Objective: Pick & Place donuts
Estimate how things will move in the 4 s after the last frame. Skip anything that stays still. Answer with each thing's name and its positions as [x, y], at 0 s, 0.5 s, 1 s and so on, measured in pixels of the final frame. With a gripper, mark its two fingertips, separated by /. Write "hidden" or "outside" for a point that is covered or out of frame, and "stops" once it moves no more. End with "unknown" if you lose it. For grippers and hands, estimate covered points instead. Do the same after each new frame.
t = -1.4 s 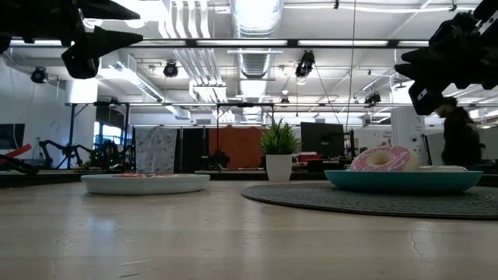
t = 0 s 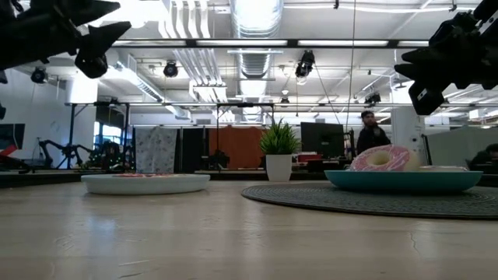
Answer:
robot's left gripper: [130, 30]/[124, 17] [128, 72]/[124, 63] [123, 76]/[115, 68] stops

